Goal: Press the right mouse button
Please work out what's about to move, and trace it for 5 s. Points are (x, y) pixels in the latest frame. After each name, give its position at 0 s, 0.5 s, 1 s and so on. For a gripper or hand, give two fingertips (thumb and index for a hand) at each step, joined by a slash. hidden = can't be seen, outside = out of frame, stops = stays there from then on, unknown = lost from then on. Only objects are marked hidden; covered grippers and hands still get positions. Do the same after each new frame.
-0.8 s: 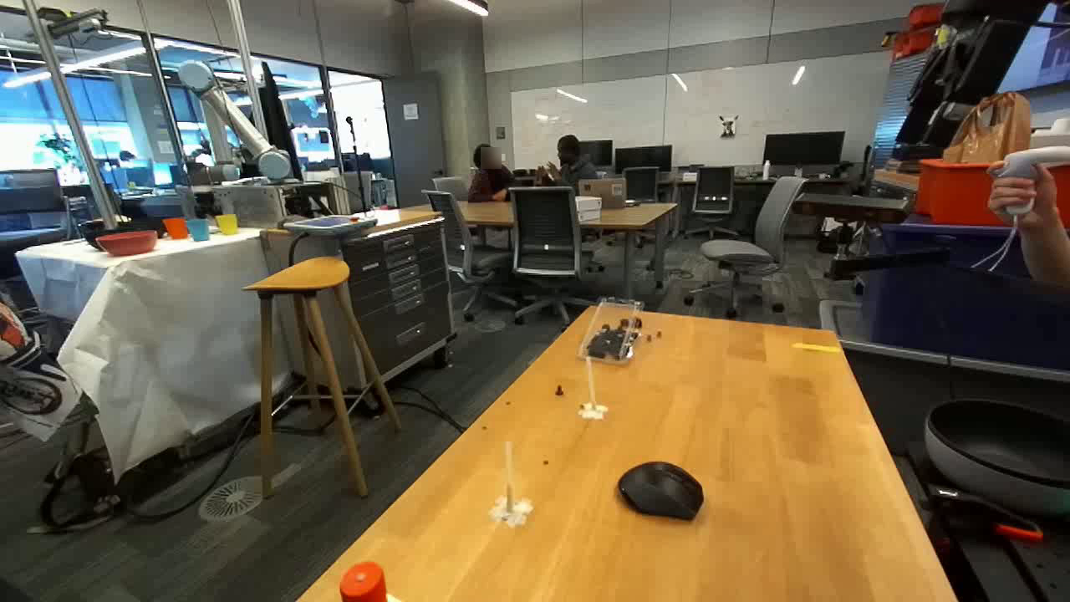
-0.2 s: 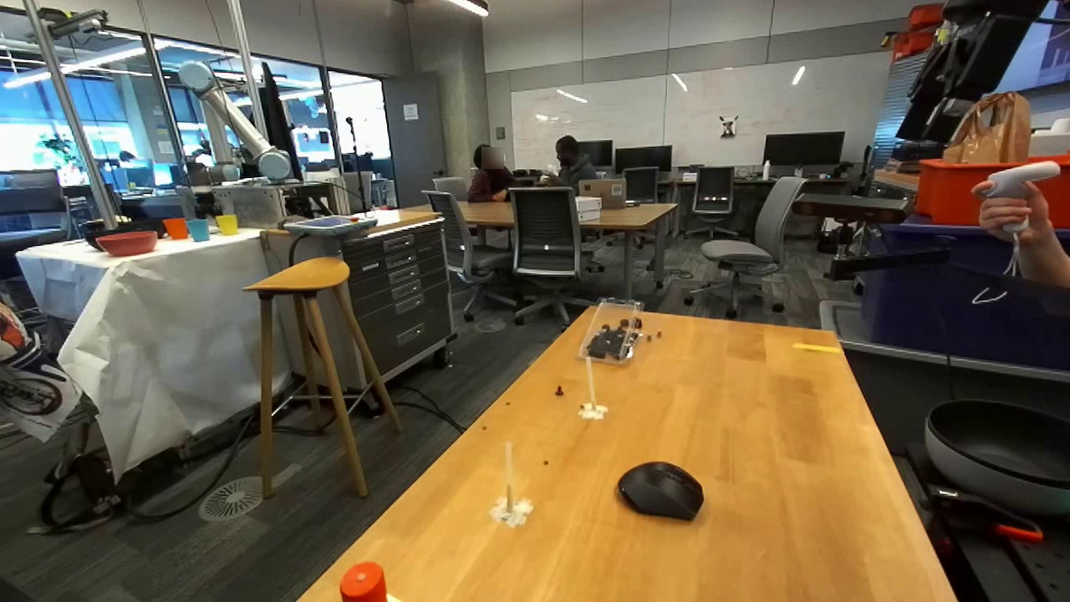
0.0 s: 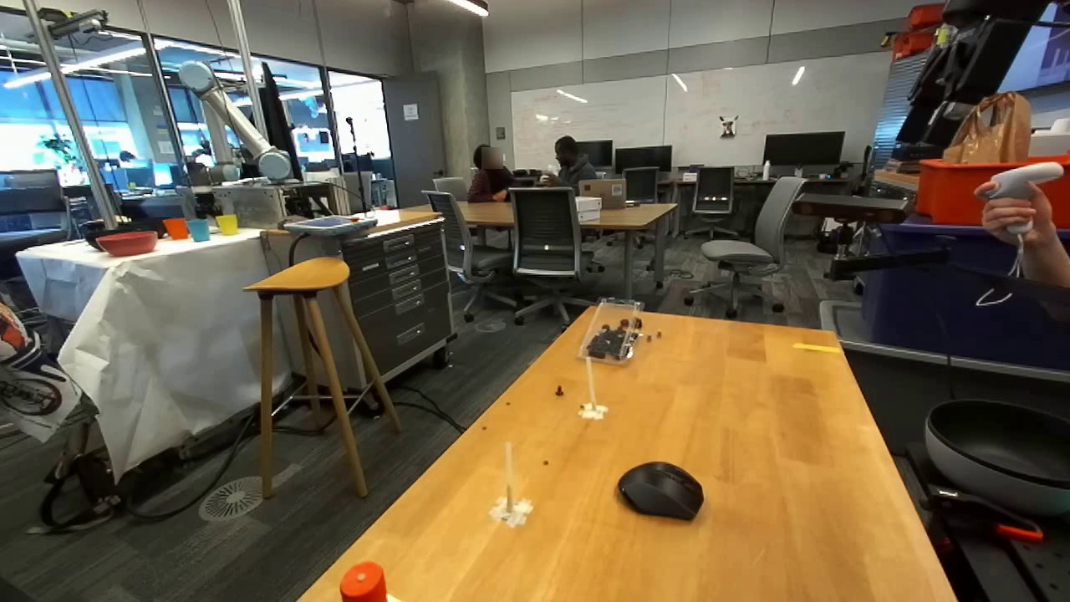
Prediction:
human hand: (1010, 177)/(978, 191) (1009, 227)/(978, 235) (991, 274)/(961, 281) (971, 305)/(941, 315) (954, 334)/(924, 346) (936, 360)/(906, 375) (936, 364)/(906, 382) (940, 369)/(909, 385) (941, 377)/(910, 392) (933, 389)/(900, 405) (930, 400)/(896, 416)
gripper: (908, 142)/(934, 146) (901, 170)/(931, 176) (848, 214)/(870, 230) (802, 261)/(815, 281) (772, 332)/(784, 360) (748, 383)/(759, 423) (740, 405)/(747, 449) (728, 422)/(736, 460) (715, 443)/(717, 455) (702, 461)/(702, 461) (681, 474)/(681, 474)

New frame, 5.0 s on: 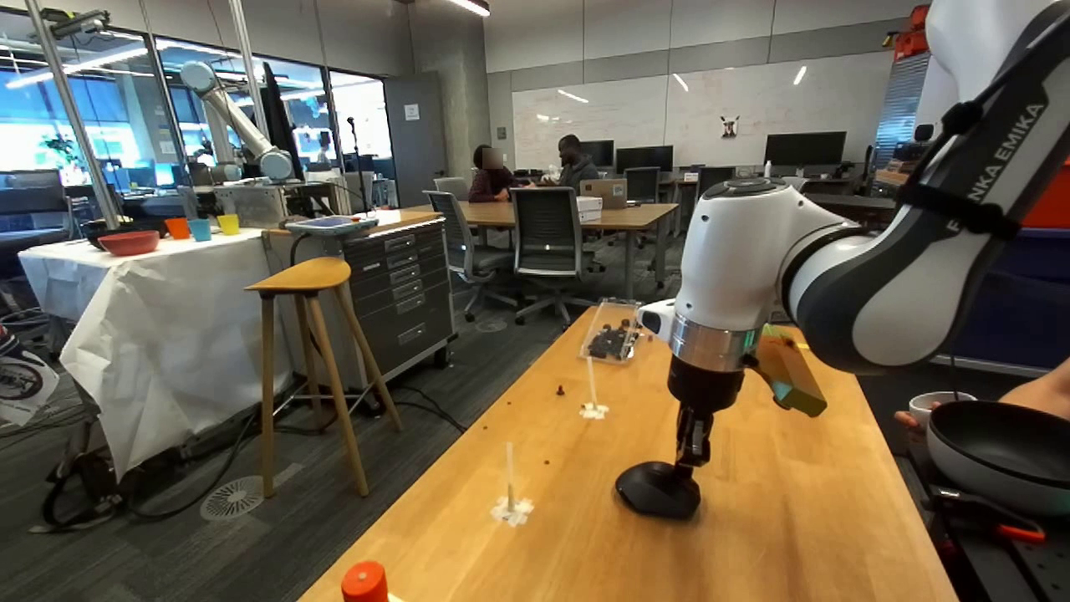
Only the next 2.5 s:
human hand: (930, 400)/(896, 416) (939, 371)/(907, 388) (924, 334)/(892, 347) (909, 306)/(878, 317) (897, 289)/(866, 299) (888, 281)/(858, 291)
gripper: (681, 474)/(681, 474) (674, 472)/(674, 473) (671, 454)/(671, 455) (677, 405)/(677, 405) (688, 360)/(688, 360) (695, 323)/(694, 326)

